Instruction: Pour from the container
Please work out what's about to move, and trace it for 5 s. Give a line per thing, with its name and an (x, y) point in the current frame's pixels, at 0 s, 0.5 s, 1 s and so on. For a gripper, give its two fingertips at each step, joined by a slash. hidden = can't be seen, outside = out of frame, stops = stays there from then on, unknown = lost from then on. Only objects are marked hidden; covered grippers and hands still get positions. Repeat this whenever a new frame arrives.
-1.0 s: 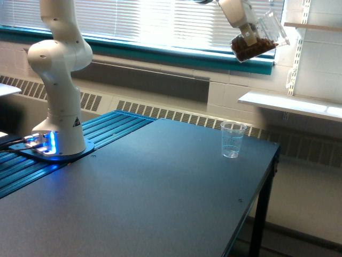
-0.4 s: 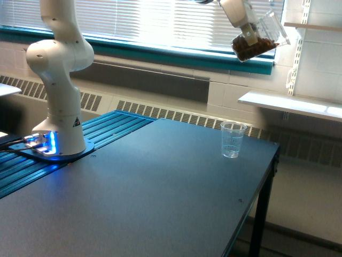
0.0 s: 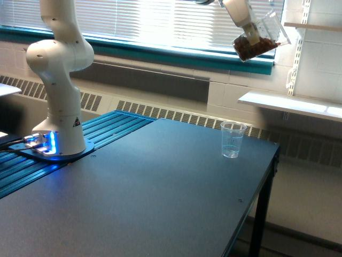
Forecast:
clear measuring cup with handle: (261, 37) (254, 46) (245, 51) (236, 63) (229, 71) (224, 78) (219, 86) (215, 94) (213, 100) (214, 103) (216, 103)
brown beans: (253, 48) (246, 55) (238, 60) (229, 71) (223, 79) (218, 87) (213, 94) (209, 101) (208, 107) (209, 110) (211, 109)
gripper: (258, 45)/(258, 45) (252, 53)/(252, 53) (242, 58)/(242, 58) (232, 69)/(232, 69) (226, 76)/(226, 76) (219, 84)/(218, 84) (213, 93)/(212, 93) (211, 99)/(210, 99) (209, 104)/(209, 104) (210, 107)/(209, 107) (213, 106)/(212, 106)

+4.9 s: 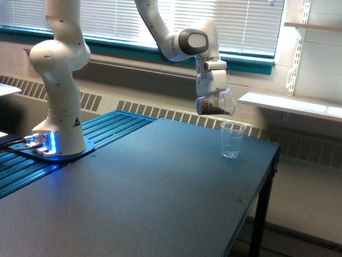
clear measuring cup with handle: (215, 103) (217, 103) (217, 103) (220, 102) (221, 102) (221, 102) (222, 101) stops
brown beans: (211, 109) (213, 109) (214, 109) (217, 108) (221, 119) (225, 130) (228, 138) (230, 142) (231, 147) (232, 149) (232, 149)
gripper: (212, 106)/(211, 106) (214, 106)/(213, 106) (214, 106)/(213, 106) (217, 104)/(216, 104) (217, 104)/(216, 104) (218, 104)/(217, 104) (219, 103)/(218, 103) (220, 102)/(219, 102) stops

